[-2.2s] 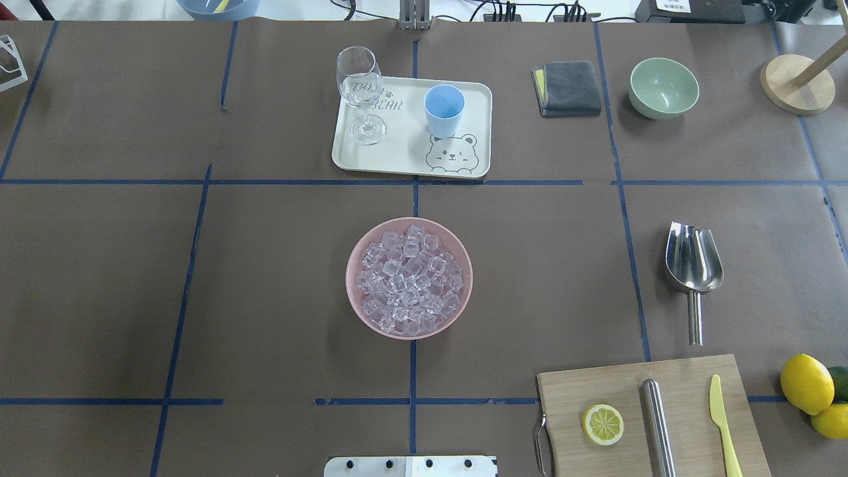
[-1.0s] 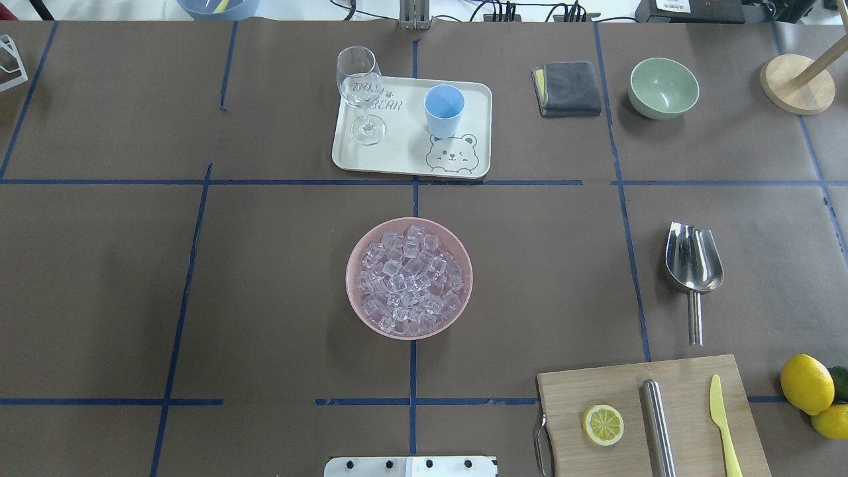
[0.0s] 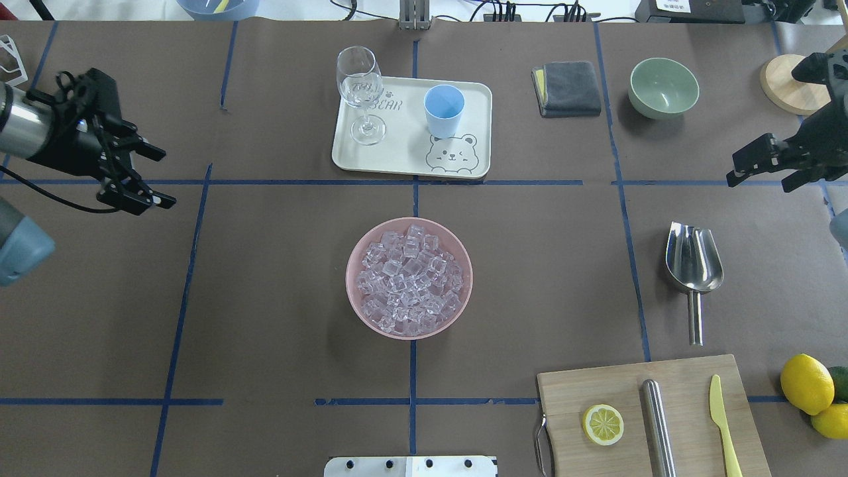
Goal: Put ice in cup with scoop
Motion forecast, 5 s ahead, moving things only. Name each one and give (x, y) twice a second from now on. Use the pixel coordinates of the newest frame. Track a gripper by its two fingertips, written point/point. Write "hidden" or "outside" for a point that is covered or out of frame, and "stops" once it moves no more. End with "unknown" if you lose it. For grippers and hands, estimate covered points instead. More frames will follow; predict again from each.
metal scoop: (694, 273) (694, 273) (694, 273) (694, 273) (694, 273) (695, 273) (695, 272) (676, 232) (648, 176) (614, 139) (598, 140)
robot's left gripper: (160, 159)/(168, 202) (230, 191)/(230, 238) (261, 202)/(260, 248) (274, 217)/(274, 262) stops
robot's right gripper: (727, 185)/(779, 189) (672, 213)/(725, 224) (656, 270)/(707, 284) (667, 302)/(719, 314) (662, 316)/(709, 325) (670, 321)/(701, 327) (679, 323)/(697, 327) (683, 292)/(695, 294) (670, 237)/(680, 234) (623, 195)/(633, 190) (630, 197)/(638, 188)

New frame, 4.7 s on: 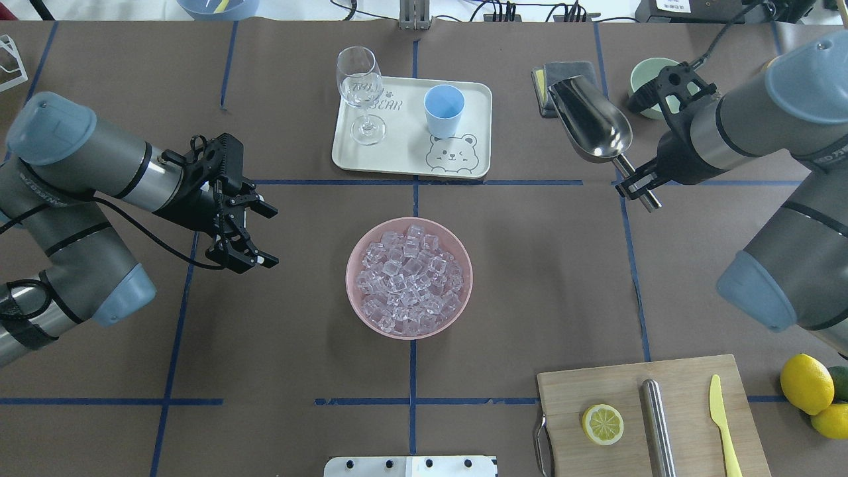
metal scoop: (602, 134) (597, 143) (589, 151) (579, 163) (562, 184) (528, 216) (509, 231) (493, 244) (482, 252) hidden hidden
robot's left gripper: (273, 218)/(273, 263) (277, 216)/(276, 262) (281, 216)/(281, 262) (296, 226)/(297, 273) (323, 252)/(325, 301) (334, 271)/(334, 319) (345, 270)/(347, 317) (349, 263)/(353, 311) (353, 264)/(356, 312) (353, 265)/(356, 313) (353, 271)/(355, 319)
robot's right gripper: (620, 193)/(629, 186) (631, 198)/(638, 189) (631, 200)/(637, 189) (638, 191)/(643, 179) (613, 219)/(617, 206) (588, 234)/(591, 220) (568, 243)/(570, 229) (551, 252)/(553, 238) (554, 261)/(556, 247) (565, 267)/(565, 253) (564, 266)/(564, 251)

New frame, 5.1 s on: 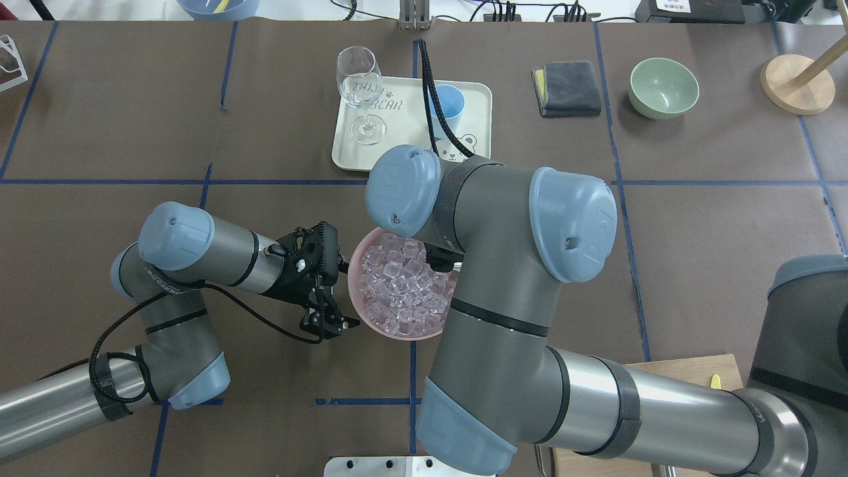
metal scoop: hidden hidden hidden hidden (486, 261) (478, 268) (473, 272) hidden hidden hidden hidden
robot's right gripper: (564, 265)/(564, 251) (562, 264)/(562, 249) (560, 264)/(560, 250) (553, 258)/(552, 244) (543, 261)/(541, 247) (532, 270)/(530, 256) (528, 274)/(526, 261) (535, 278)/(534, 265) (527, 280)/(526, 267) (518, 285)/(517, 273) (517, 288)/(516, 275)

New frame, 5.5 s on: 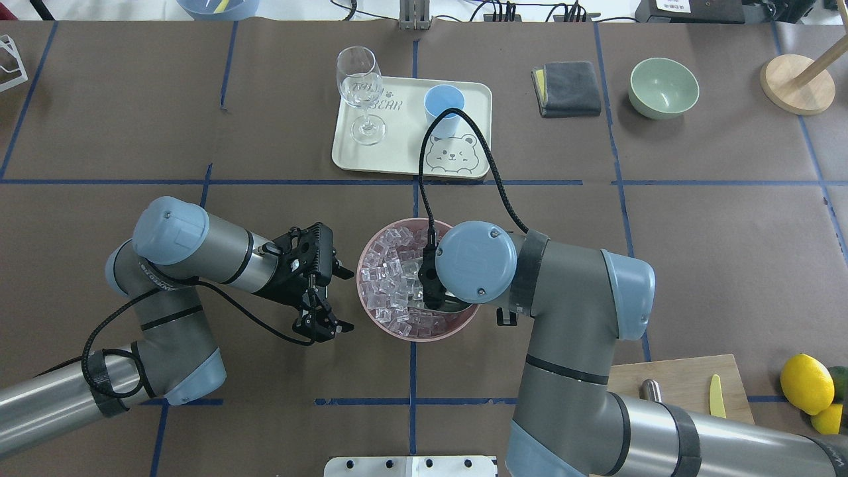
metal scoop: (457, 284) (463, 284) (456, 270) (454, 248) (465, 200) (481, 162) (498, 134) (508, 119) (515, 109) hidden hidden
robot's left gripper: (348, 280)/(348, 328) (348, 279)/(347, 327) (347, 278)/(347, 326) (344, 273)/(344, 320) (301, 235)/(304, 280) (249, 180)/(260, 223) (147, 110)/(172, 148) (31, 71)/(72, 104) outside outside outside
robot's right gripper: (511, 291)/(511, 279) (512, 292)/(512, 280) (512, 285)/(512, 273) (516, 269)/(517, 256) (528, 233)/(529, 221) (530, 203)/(533, 191) (555, 183)/(560, 172) (556, 168)/(564, 159) (545, 160)/(554, 152) (526, 150)/(536, 143) (521, 161)/(531, 155)

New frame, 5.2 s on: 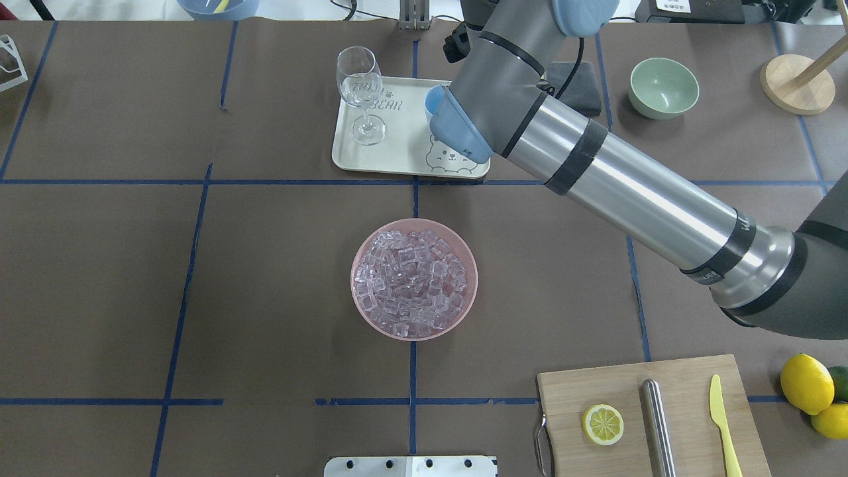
metal scoop: hidden hidden hidden hidden hidden hidden hidden hidden hidden (645, 133) (726, 187)
robot's right gripper: (512, 160)/(522, 154) (501, 157)/(512, 151) (498, 168)/(509, 162) (501, 179)/(512, 173) (495, 177)/(506, 171) (493, 180)/(505, 175) (487, 180)/(499, 175) (488, 173)/(500, 167) (533, 150)/(547, 145) (652, 183)/(667, 180) (741, 254)/(755, 252)

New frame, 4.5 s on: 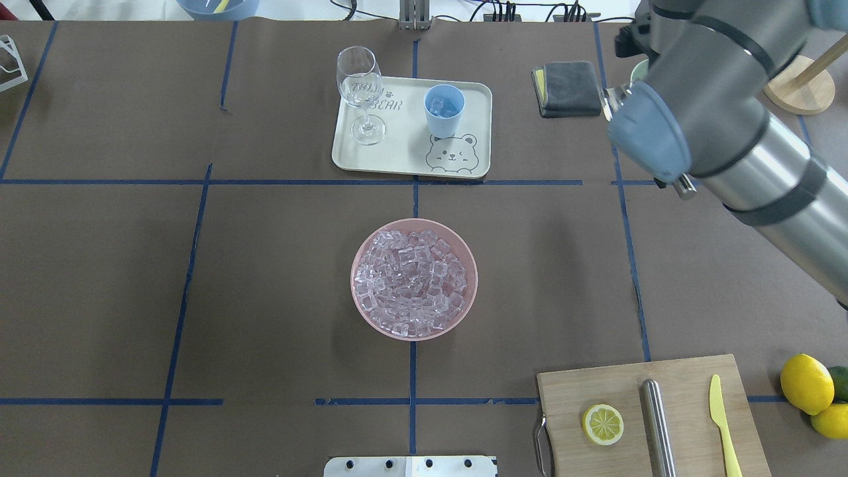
metal scoop: (645, 133) (731, 190) (726, 240) (715, 264) (701, 271) (688, 272) (684, 269) stops
robot's right gripper: (659, 187)/(674, 184) (744, 256)/(758, 255) (733, 302)/(746, 301) (722, 327)/(735, 325) (710, 335)/(723, 334) (694, 329)/(707, 328) (691, 325)/(703, 324) (685, 319)/(699, 318) (676, 307)/(717, 305) (716, 245)/(776, 246) (816, 198)/outside

